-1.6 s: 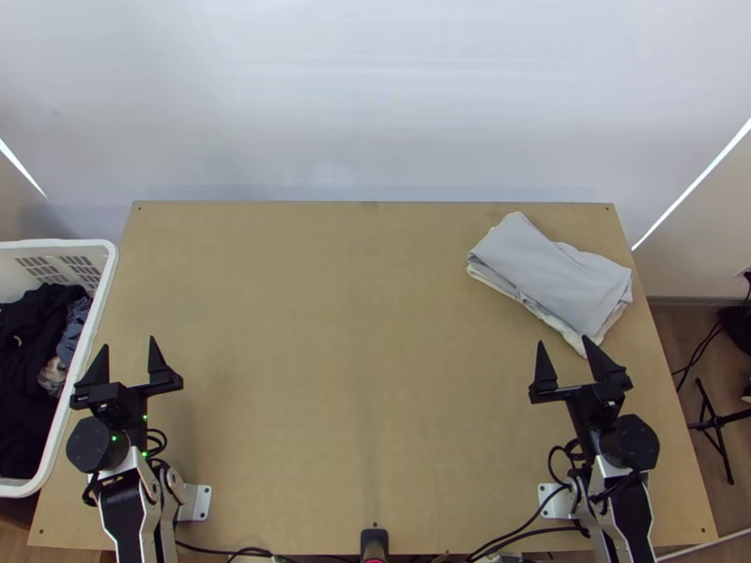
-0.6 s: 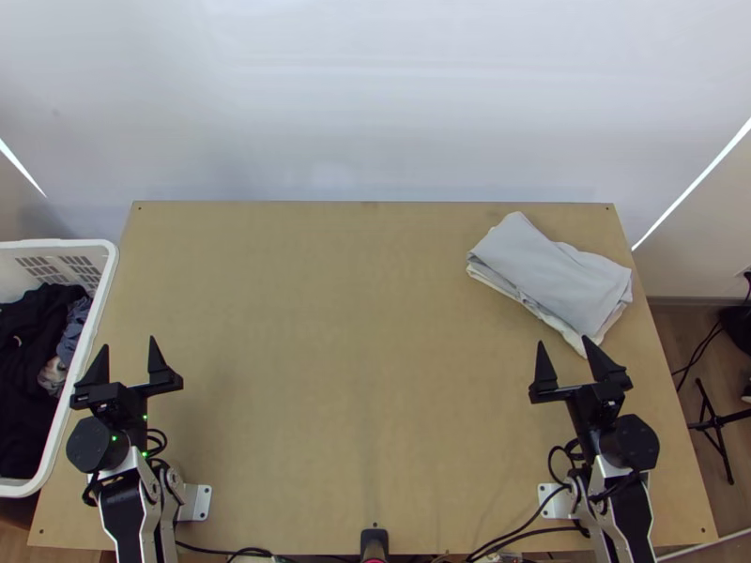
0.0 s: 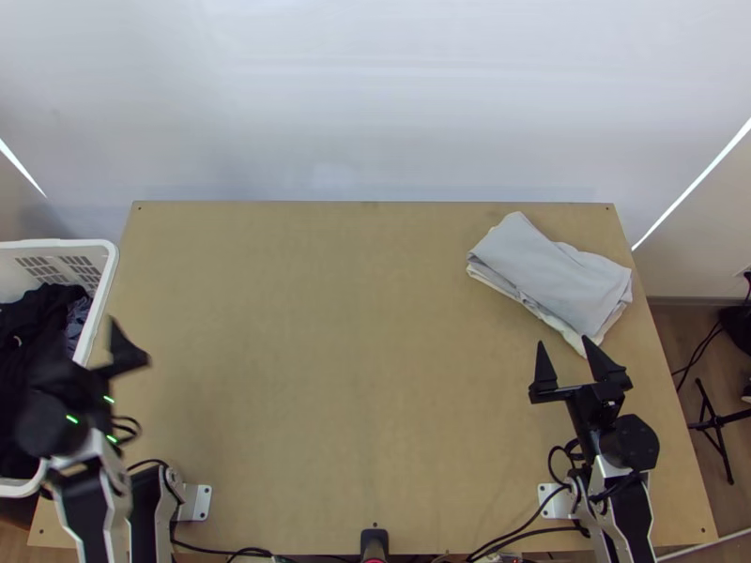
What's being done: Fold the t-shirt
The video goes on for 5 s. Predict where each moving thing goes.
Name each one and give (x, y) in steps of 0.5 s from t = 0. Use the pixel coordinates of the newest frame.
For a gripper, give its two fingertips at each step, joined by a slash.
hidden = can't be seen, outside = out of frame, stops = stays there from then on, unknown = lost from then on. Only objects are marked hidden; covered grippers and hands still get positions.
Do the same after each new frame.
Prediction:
black t-shirt with colorful print: (28, 334) (28, 334) (28, 334) (28, 334) (26, 332) (20, 327) (76, 314) (196, 304) (262, 324) (315, 341) (319, 344)
robot's left gripper: (65, 331)/(117, 316) outside/(4, 295) outside/(2, 303) outside/(27, 310) (6, 316)/(7, 316) outside (45, 192)/(45, 191) (279, 290)/(280, 290) (385, 319)/(386, 319) (413, 266)/(454, 291) (216, 168)/(267, 168)

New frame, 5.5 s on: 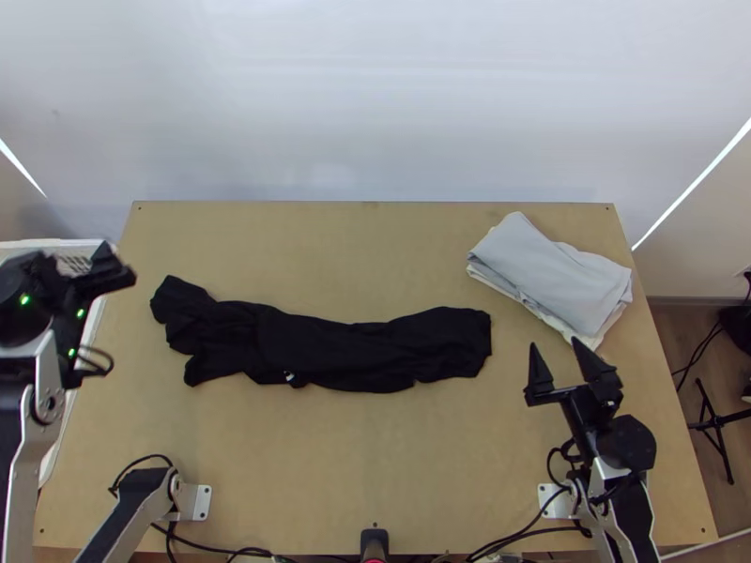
black t-shirt with colorful print: (319, 344) (319, 344) (319, 344) (319, 344) (319, 344) (319, 344) (319, 344) (318, 340) (317, 336) (329, 321) (338, 314)
robot's left gripper: (56, 258)/(112, 243) (62, 289)/(112, 269) (96, 301)/(141, 282) (104, 302)/(149, 286) (108, 301)/(153, 285) (109, 302)/(154, 286) (111, 306)/(156, 291) (110, 304)/(156, 290) (114, 304)/(159, 291) (130, 311)/(176, 303) (141, 314)/(187, 312)
robot's right gripper: (527, 344)/(570, 337) (507, 352)/(547, 340) (456, 317)/(497, 298) (372, 388)/(393, 343) (343, 417)/(353, 379) (342, 418)/(351, 393) (335, 402)/(344, 380) (340, 380)/(342, 376) (329, 327)/(330, 327) (408, 240)/(408, 240) (467, 224)/(467, 224)

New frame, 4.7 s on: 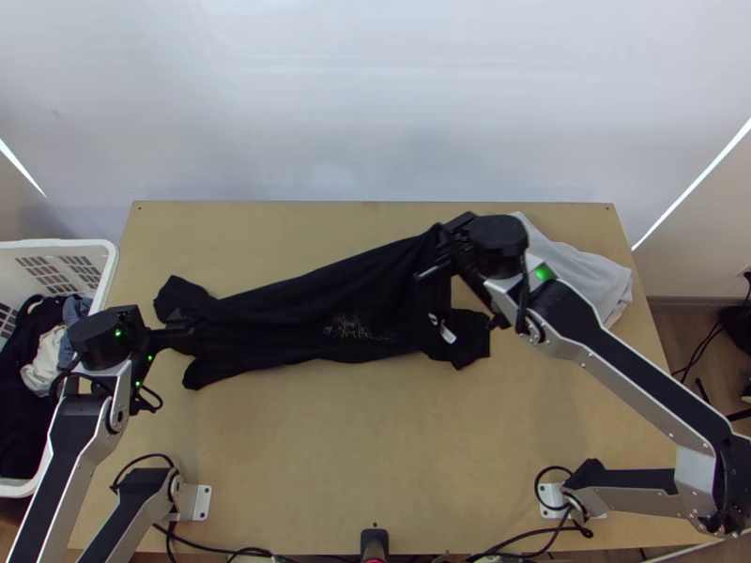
black t-shirt with colorful print: (334, 314) (340, 314) (341, 316) (341, 315) (341, 314) (341, 314) (341, 308) (335, 268) (329, 194) (411, 240) (355, 321)
robot's left gripper: (136, 314)/(182, 310) (144, 309)/(189, 308) (168, 281)/(199, 266) (180, 275)/(207, 261) (188, 273)/(206, 265) (192, 277)/(209, 271) (199, 276)/(199, 276) (120, 169)/(120, 169) (36, 81)/(36, 81) outside outside
robot's right gripper: (438, 226)/(438, 226) (476, 227)/(476, 227) (482, 235)/(482, 235) (482, 234)/(482, 234) (481, 230)/(482, 230) (482, 226)/(482, 226) (483, 222)/(483, 222) (520, 166)/(520, 166) (590, 33)/(591, 33) outside outside

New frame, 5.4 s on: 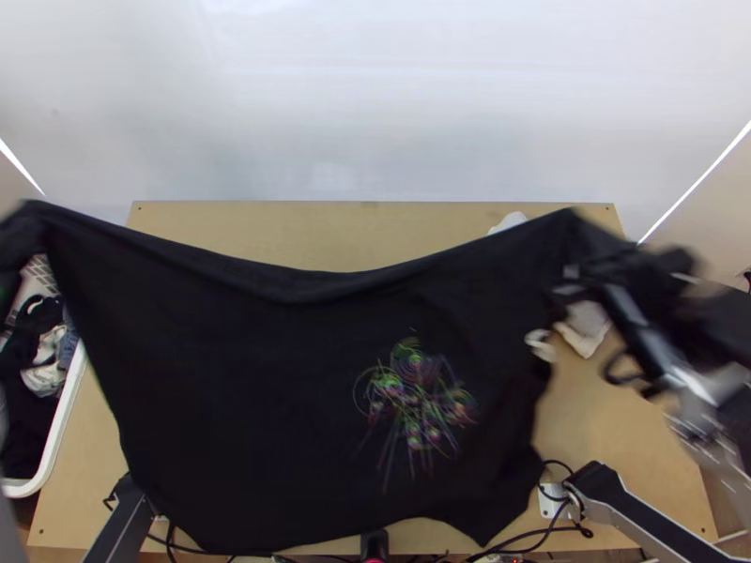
black t-shirt with colorful print: (311, 385) (340, 366) (344, 348) (348, 335) (349, 342) (350, 350) (351, 356) (352, 359) stops
robot's left gripper: (41, 205)/(41, 205) (134, 218)/(134, 218) (160, 195)/(160, 195) (162, 202)/(162, 202) (181, 240)/(181, 240) (174, 266)/(174, 266) (176, 283)/(176, 283) (179, 296)/(179, 296) (177, 303)/(177, 303) (167, 310)/(167, 310) (161, 320)/(180, 309)
robot's right gripper: (561, 211)/(561, 211) (504, 229)/(505, 229) (495, 199)/(495, 199) (474, 196)/(475, 196) (483, 216)/(483, 216) (497, 235)/(497, 235) (505, 256)/(505, 256) (502, 263)/(502, 263) (496, 284)/(496, 284) (503, 291)/(504, 291) (497, 294)/(520, 295)

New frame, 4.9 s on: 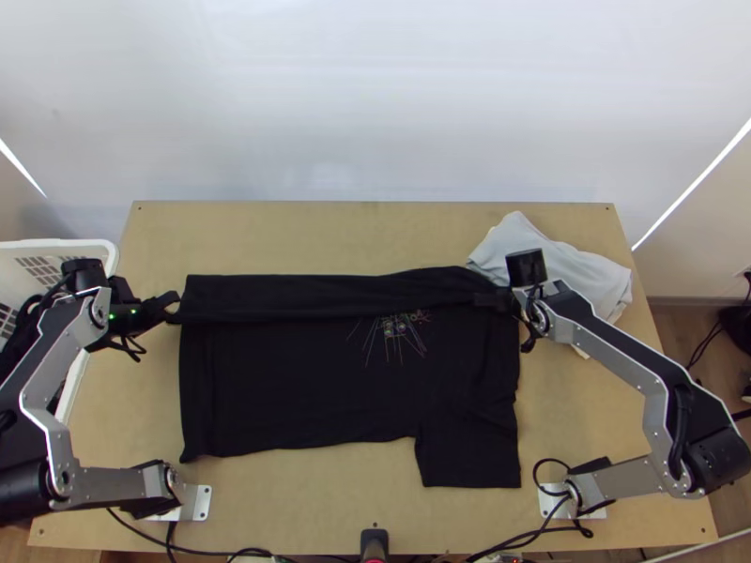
black t-shirt with colorful print: (352, 365) (352, 365) (352, 365) (352, 365) (352, 365) (352, 365) (352, 365) (352, 365) (352, 362) (354, 357) (354, 338)
robot's left gripper: (165, 317)/(169, 315) (149, 316)/(182, 299) (151, 319)/(180, 297) (142, 341)/(177, 323) (138, 415)/(178, 411) (161, 438)/(188, 465) (176, 439)/(198, 471) (198, 441)/(199, 442) (194, 433)/(194, 433) (190, 410)/(190, 410) (186, 391)/(186, 391)
robot's right gripper: (504, 294)/(511, 294) (508, 347)/(547, 351) (501, 418)/(531, 424) (497, 415)/(508, 417) (501, 410)/(501, 410) (499, 409)/(499, 409) (500, 408)/(500, 408) (498, 406)/(498, 406) (500, 393)/(500, 393) (503, 373)/(503, 373) (514, 351)/(514, 351)

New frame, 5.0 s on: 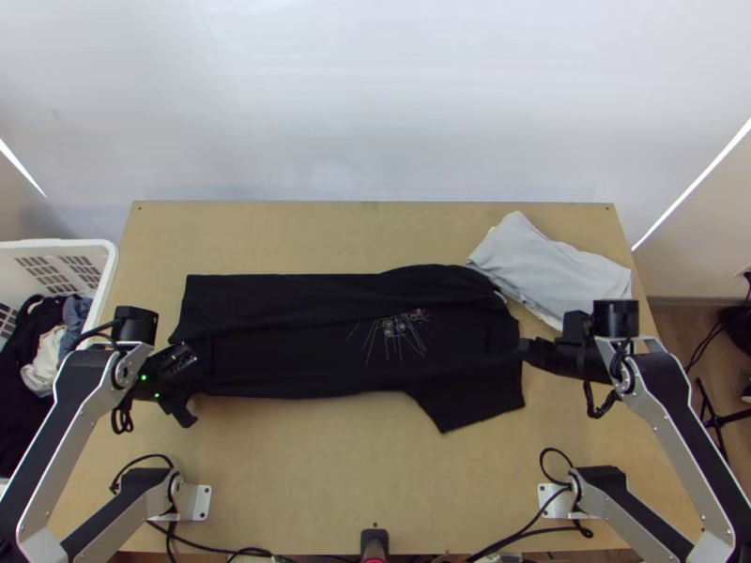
black t-shirt with colorful print: (354, 338) (352, 325) (352, 318) (349, 312) (348, 308) (347, 306) (347, 306) (347, 306) (349, 306) (326, 305) (287, 305)
robot's left gripper: (186, 391)/(186, 391) (193, 361)/(193, 361) (188, 336)/(188, 336) (194, 314)/(194, 314) (202, 286)/(202, 286) (170, 255)/(203, 255) (151, 291)/(172, 271) (172, 320)/(190, 306) (195, 324)/(213, 316) (202, 311)/(203, 311) (133, 302)/(133, 302)
robot's right gripper: (514, 351)/(514, 351) (517, 326)/(517, 326) (519, 312)/(519, 312) (508, 276)/(508, 276) (485, 246)/(485, 246) (458, 221)/(493, 232) (442, 223)/(481, 232) (426, 235)/(465, 243) (425, 234)/(464, 244) (433, 230)/(471, 242) (440, 232)/(478, 245)

